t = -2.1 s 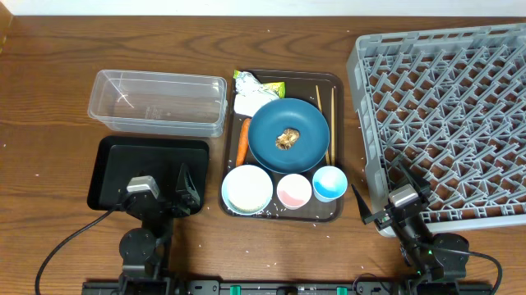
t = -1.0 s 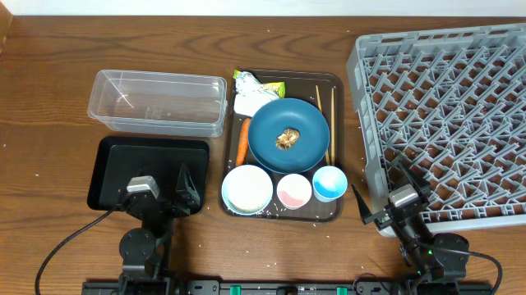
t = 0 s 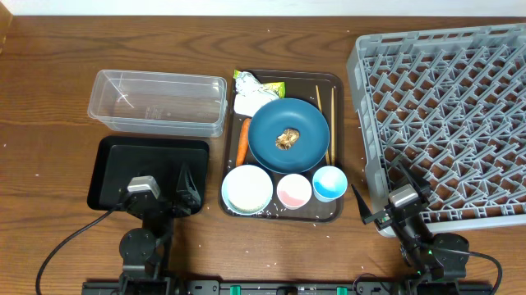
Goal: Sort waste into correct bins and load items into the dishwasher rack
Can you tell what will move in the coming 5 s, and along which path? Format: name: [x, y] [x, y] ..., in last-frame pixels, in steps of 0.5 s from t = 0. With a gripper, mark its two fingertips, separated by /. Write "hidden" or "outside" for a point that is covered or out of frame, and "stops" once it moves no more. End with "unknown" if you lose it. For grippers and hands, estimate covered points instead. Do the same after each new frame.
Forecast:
pink cup: [293, 191] [293, 191] [293, 191] [293, 191] [293, 191] [293, 191] [292, 189] [283, 178] [297, 159] [312, 140] [322, 127]
robot's left gripper: [145, 172]/[185, 166] [162, 162]/[203, 168] [160, 144]/[202, 144] [185, 114]/[222, 107] [233, 164]/[274, 170] [266, 178]/[290, 186] [277, 181]/[282, 183] [263, 172]/[264, 172] [270, 110]/[270, 110] [297, 117]/[297, 117] [309, 127]/[309, 127]
robot's right gripper: [353, 185]/[394, 163] [353, 186]/[394, 161] [364, 162]/[406, 139] [359, 129]/[398, 113] [397, 122]/[443, 133] [413, 127]/[459, 146] [414, 127]/[460, 146] [416, 127]/[461, 146] [364, 120]/[391, 110] [339, 149]/[348, 119] [333, 147]/[338, 125]

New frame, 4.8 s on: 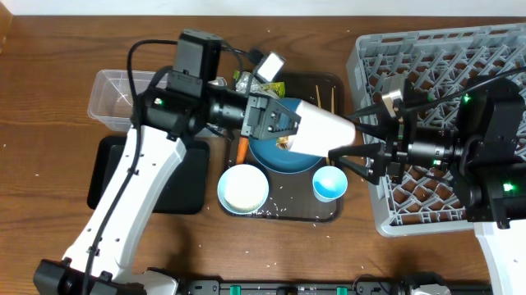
pink cup: [320, 130] [325, 124] [412, 125] [498, 130] [497, 149] [495, 168] [494, 175] [494, 175] hidden hidden hidden
light blue cup: [330, 184] [330, 184] [330, 184] [330, 184] [330, 184] [330, 184] [327, 185] [324, 187] [321, 175] [320, 153] [319, 132]
robot's left gripper: [308, 127]/[308, 127] [306, 123]/[310, 124] [282, 104]/[292, 105] [277, 107]/[286, 105] [276, 108]/[286, 106] [272, 128]/[291, 127] [281, 155]/[306, 164] [309, 179]/[315, 182] [302, 145]/[303, 145] [295, 110]/[296, 110] [304, 116]/[305, 116]
robot's right gripper: [332, 151]/[339, 122] [334, 144]/[342, 125] [396, 127]/[417, 123] [501, 142]/[519, 160] [509, 160]/[521, 179] [504, 136]/[519, 165] [482, 106]/[506, 130] [476, 108]/[499, 132] [469, 109]/[495, 128] [367, 120]/[387, 107] [330, 146]/[336, 116]

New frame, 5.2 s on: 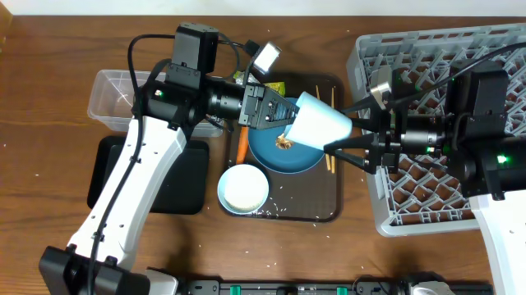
light blue cup: [318, 123] [340, 108] [500, 104] hidden [524, 167] [524, 172] hidden hidden hidden hidden hidden
dark blue plate: [288, 136] [288, 136] [288, 136] [288, 136] [288, 136] [288, 136] [288, 136] [288, 136] [289, 136] [292, 130] [245, 122]
brown food scrap: [287, 138] [287, 138] [287, 138] [287, 138] [287, 138] [287, 138] [287, 138] [287, 138] [288, 138] [295, 135] [257, 133]
robot's left gripper: [305, 117]/[305, 117] [287, 104]/[295, 103] [269, 97]/[278, 93] [277, 107]/[286, 102] [290, 117]/[302, 114] [255, 123]/[281, 123] [233, 132]/[263, 137] [233, 138]/[254, 139] [250, 143]/[255, 143] [254, 136]/[254, 136] [200, 121]/[201, 121]
robot's right gripper: [327, 145]/[331, 119] [348, 127]/[361, 112] [495, 118]/[514, 132] outside outside outside [432, 96]/[457, 109] [432, 104]/[460, 119] stops

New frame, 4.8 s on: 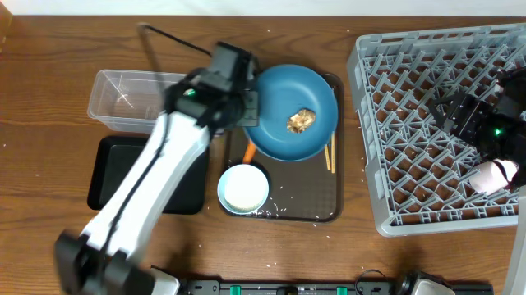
dark blue plate: [290, 112] [177, 138] [144, 146] [124, 147] [118, 141] [120, 143] [123, 144] [126, 146] [135, 143] [158, 136] [304, 125]
brown food scrap: [301, 120] [192, 152] hidden hidden hidden hidden hidden hidden hidden hidden [178, 154]
robot's left gripper: [238, 110]/[239, 110] [119, 147]/[120, 147] [87, 159]/[88, 158] [96, 151]/[97, 151] [93, 148]/[94, 148] [102, 152]/[103, 152] [106, 151]/[107, 151] [107, 139]/[108, 139] [126, 129]/[127, 129] [139, 128]/[140, 128] [273, 102]/[274, 102]
robot's right gripper: [432, 104]/[461, 120] [432, 105]/[461, 120] [432, 105]/[461, 120] [432, 107]/[462, 122] [432, 108]/[462, 124] [433, 109]/[464, 125] [433, 109]/[464, 125] [434, 107]/[465, 123] [434, 107]/[465, 123] [431, 103]/[463, 117] [383, 108]/[408, 106]

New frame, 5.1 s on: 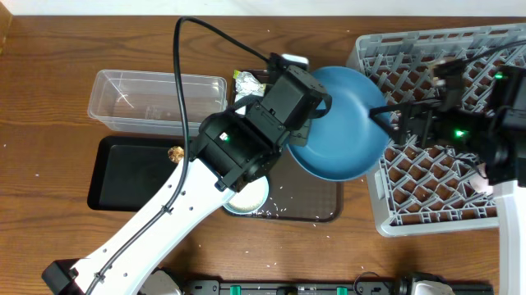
dark blue plate: [339, 123] [352, 136] [363, 116] [405, 91] [475, 64] [497, 81] hidden hidden [486, 91] [473, 105] [466, 113]
robot's left gripper: [285, 104]/[286, 105] [302, 110]/[303, 110] [300, 102]/[306, 104] [285, 97]/[323, 110] [267, 102]/[314, 120] [261, 110]/[307, 129] [259, 113]/[305, 131] [258, 116]/[303, 134] [255, 116]/[304, 136] [253, 119]/[302, 139] [248, 115]/[298, 134]
robot's right gripper: [372, 112]/[398, 107] [363, 120]/[386, 113] [393, 100]/[393, 100] [465, 84]/[465, 84] outside outside outside outside [462, 45]/[497, 17] [436, 66]/[476, 43] [352, 103]/[378, 97]

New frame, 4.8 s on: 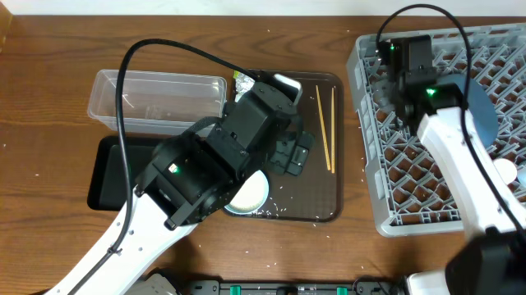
wooden chopstick: [323, 128] [323, 128] [323, 128] [324, 116] [369, 92] [379, 109] [378, 121] stops
wooden chopstick: [333, 130] [333, 130] [333, 130] [333, 130] [333, 130] [333, 130] [333, 130] [331, 130] [327, 127] [369, 101] [387, 108]
robot's left gripper: [253, 117]/[302, 137] [225, 111]/[277, 123] [177, 130]/[231, 132] stops
robot's right gripper: [383, 88]/[413, 78] [326, 116]/[343, 113] [316, 124]/[328, 124] [319, 134]/[319, 134] [378, 96]/[378, 96] [382, 116]/[386, 116] [343, 115]/[357, 112] [324, 133]/[336, 134] [328, 136]/[328, 136] [372, 89]/[372, 89] [373, 118]/[388, 118]

